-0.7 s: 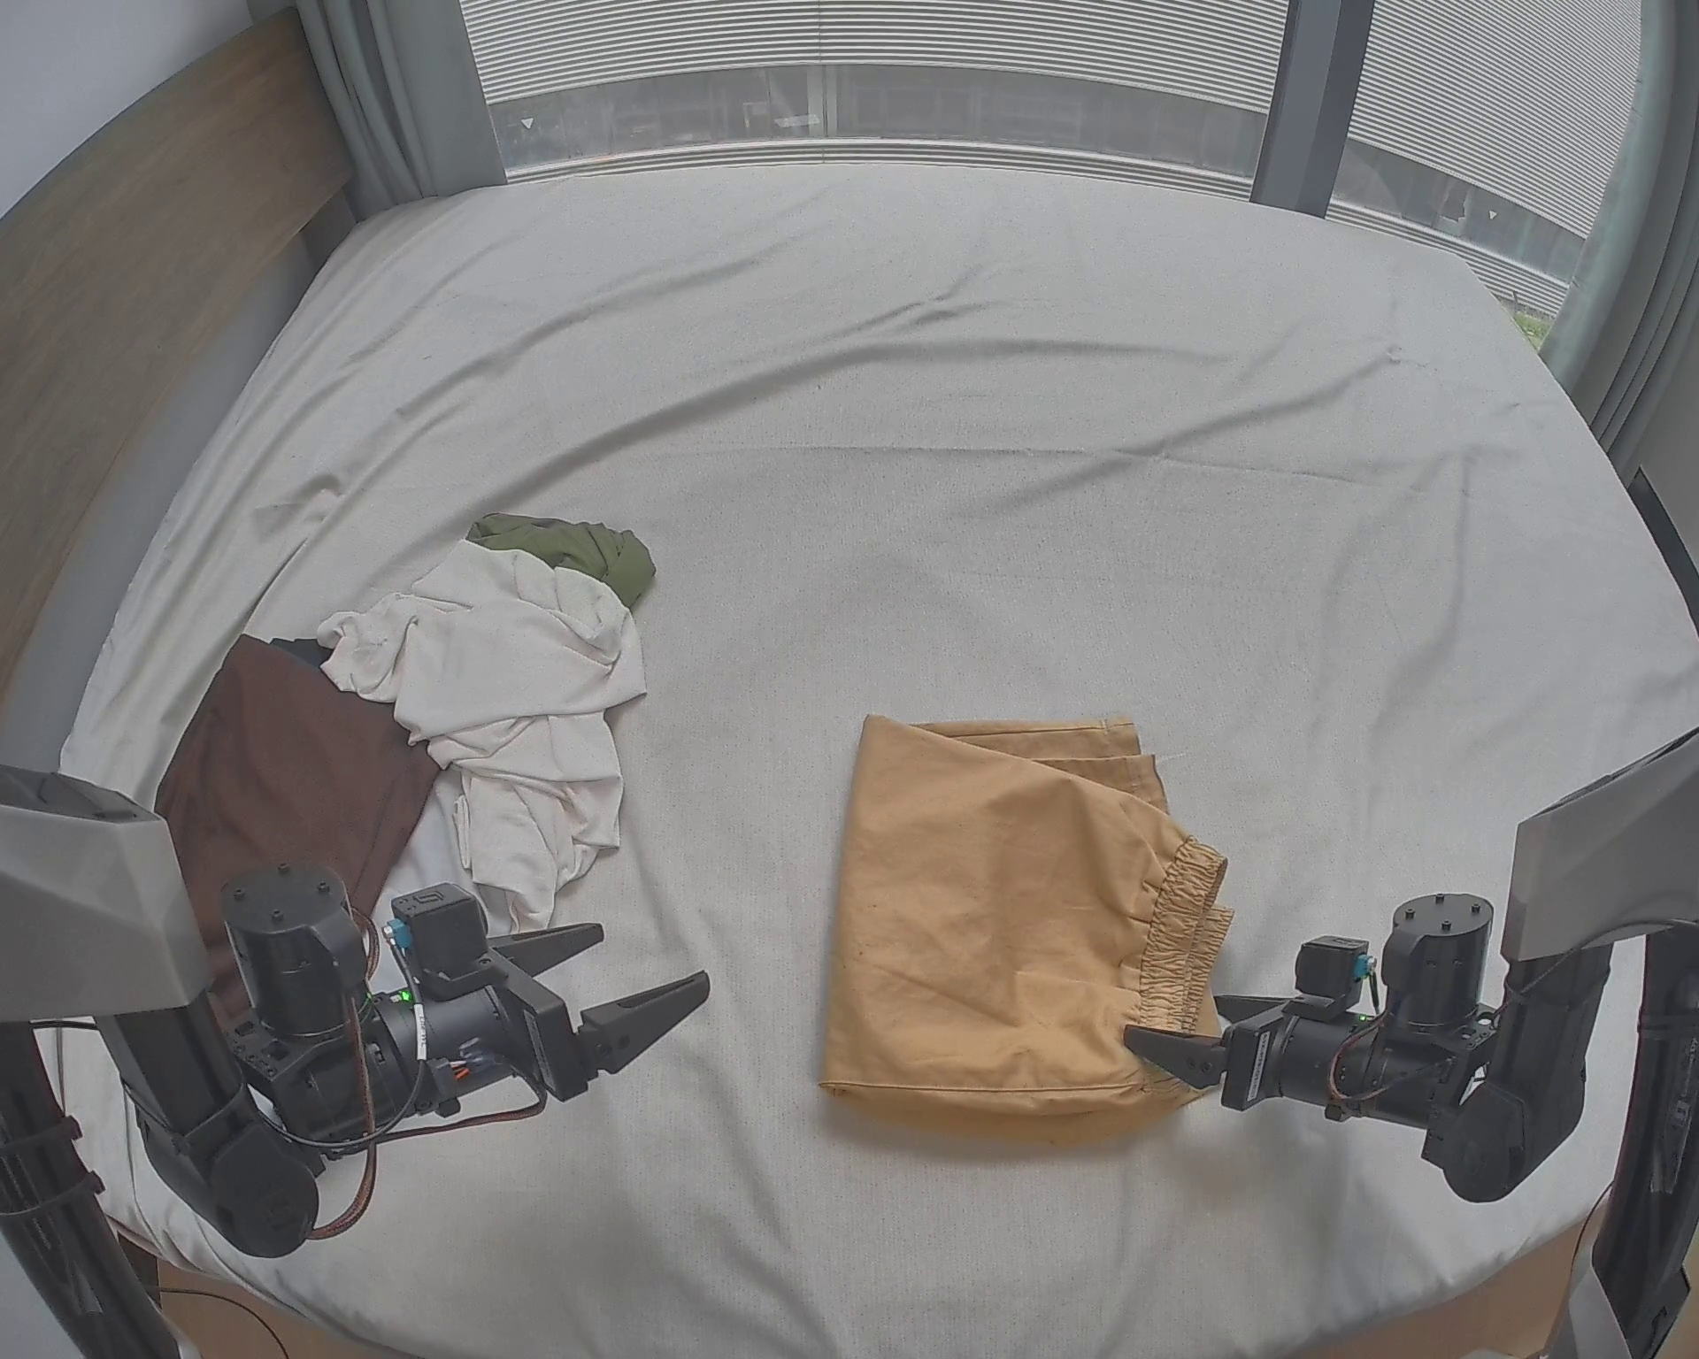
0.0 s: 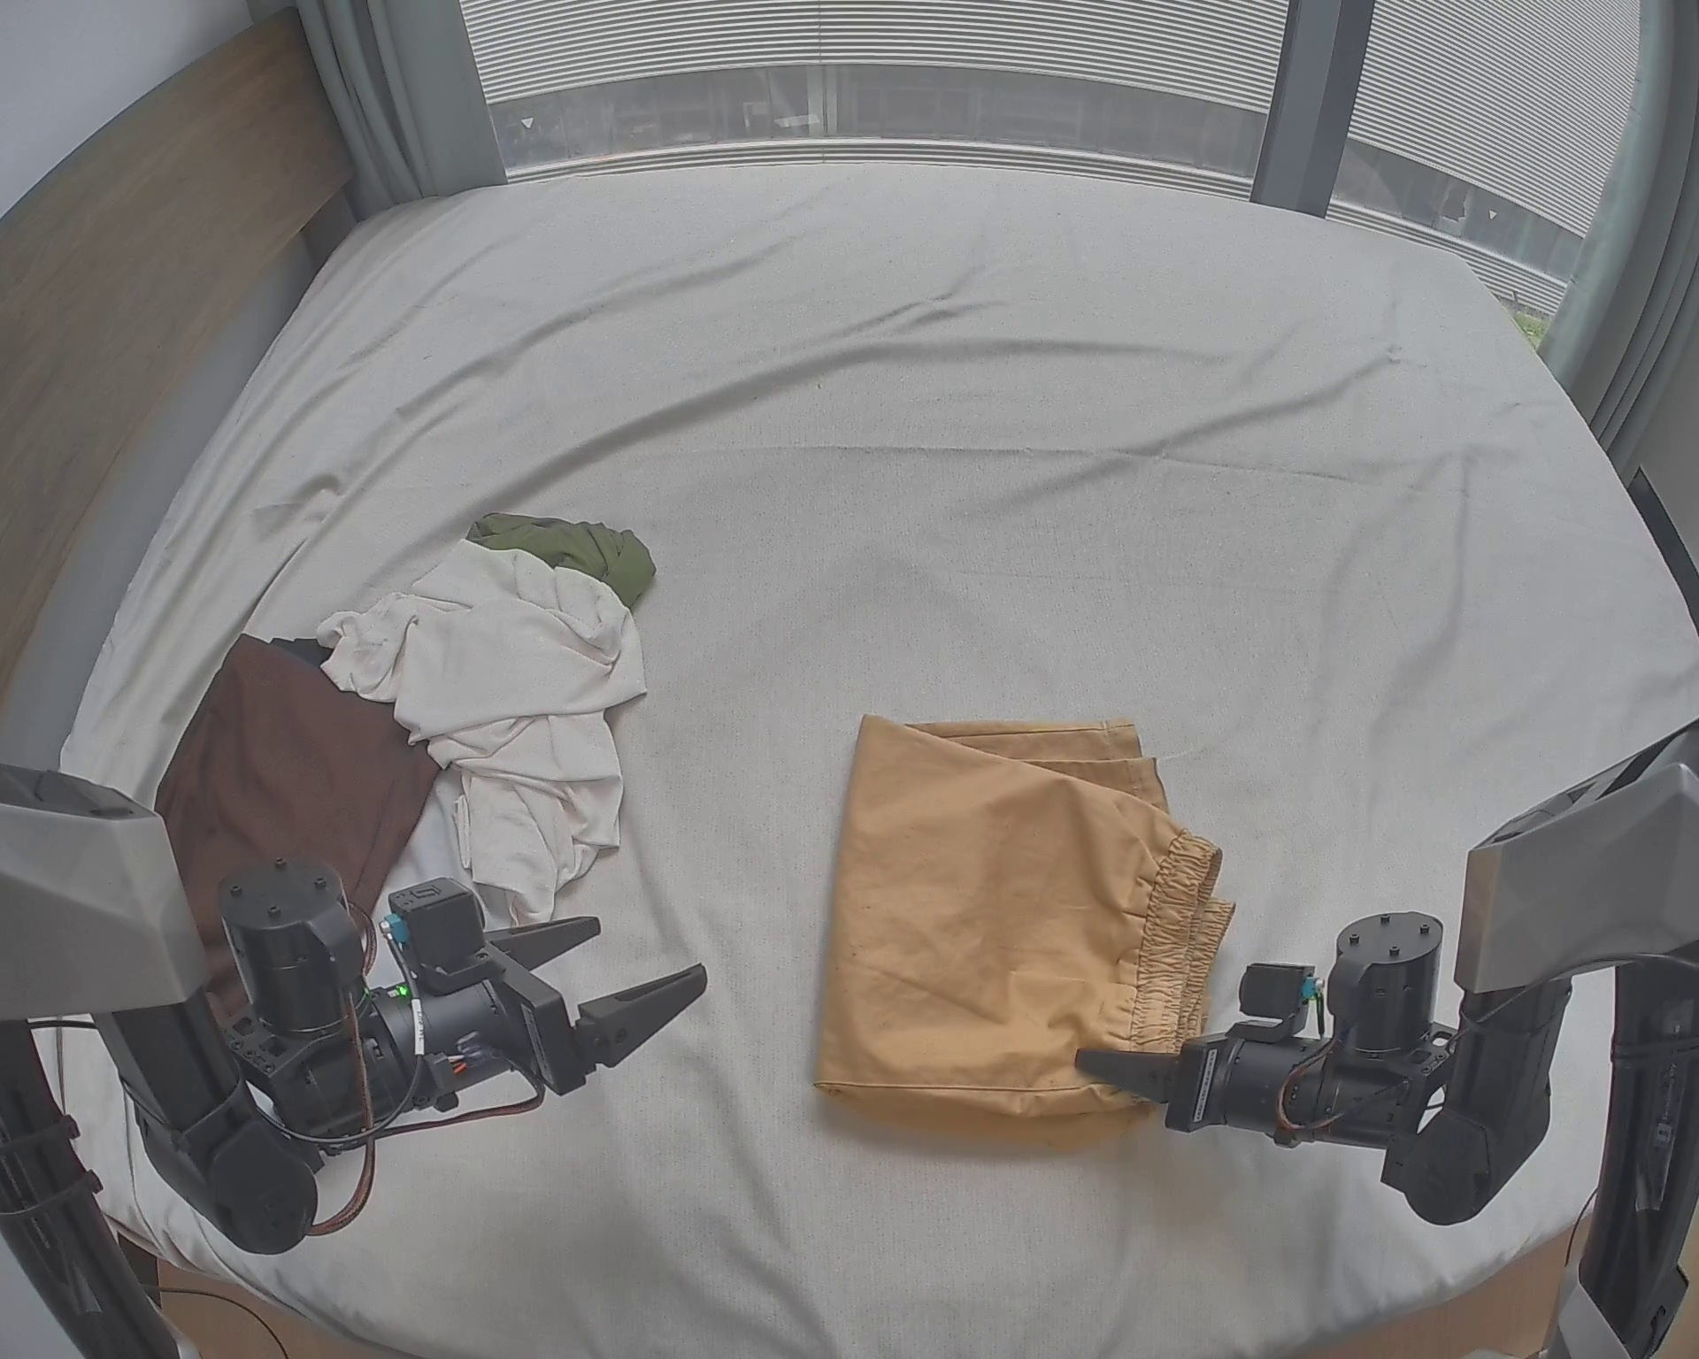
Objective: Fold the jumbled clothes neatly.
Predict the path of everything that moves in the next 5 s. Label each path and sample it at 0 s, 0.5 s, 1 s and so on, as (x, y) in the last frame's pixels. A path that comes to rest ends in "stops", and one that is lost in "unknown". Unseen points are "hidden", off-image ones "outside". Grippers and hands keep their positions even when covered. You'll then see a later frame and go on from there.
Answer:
tan shorts: (1006, 918) (997, 911) (966, 875) (934, 779) (918, 661) (908, 569) (899, 478) (908, 462) (910, 457) (904, 565) (883, 632)
robot's left gripper: (608, 967) (599, 925) (597, 924) (593, 922) (588, 921) (588, 923) stops
robot's right gripper: (1133, 1060) (1123, 1020) (1078, 906) (1056, 724) (1014, 566) (989, 473) (978, 404) (971, 374) (971, 396) (960, 504) (951, 664)

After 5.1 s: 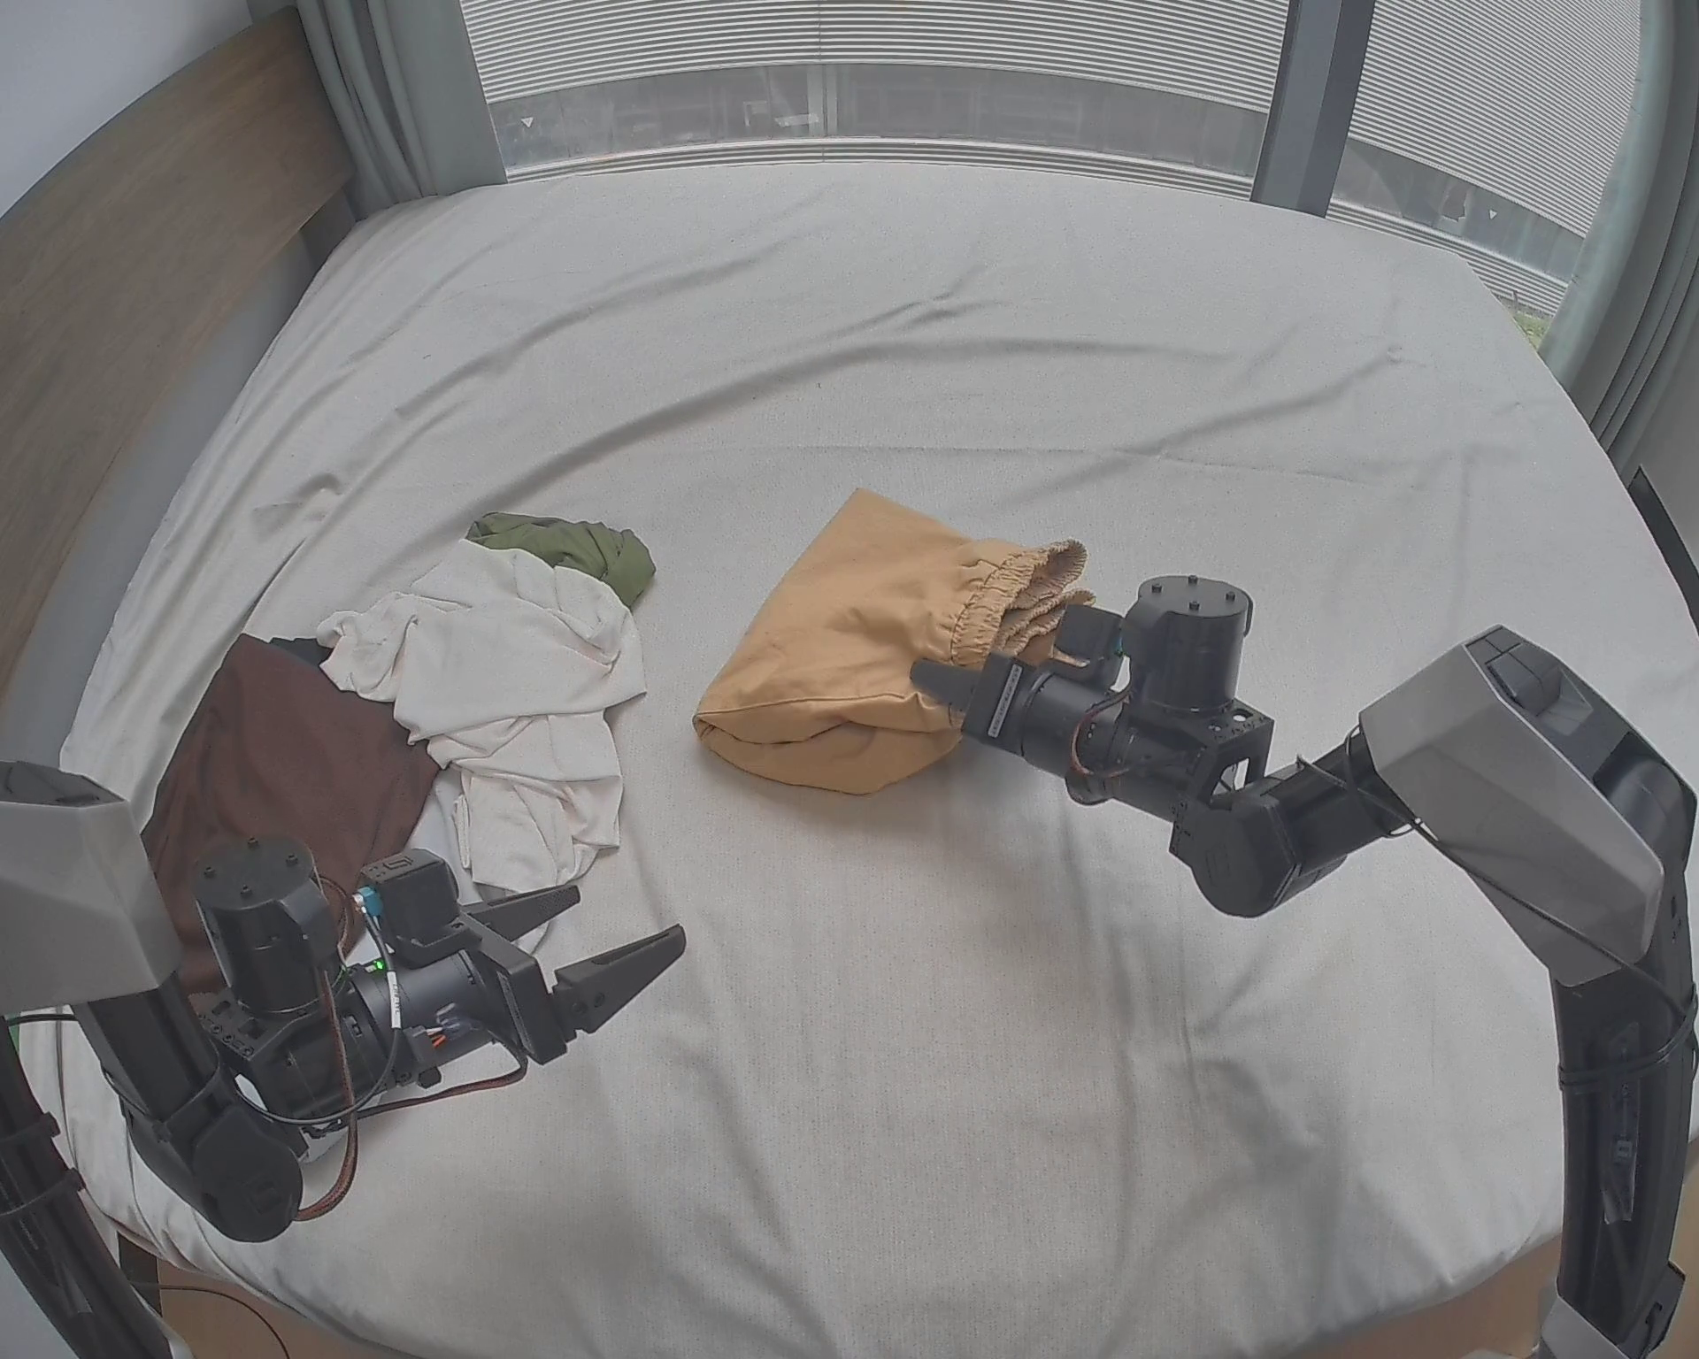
tan shorts: (879, 645) (889, 657) (899, 669) stops
robot's left gripper: (587, 933) (585, 927) (585, 921) (581, 900) (525, 819) (344, 868) (235, 972) (130, 1078) (159, 1211) (256, 1321) outside
robot's right gripper: (952, 691) (977, 762) (1002, 761) (1130, 723) (1260, 730) (1524, 841) outside (1682, 1087) (1669, 1110) stops

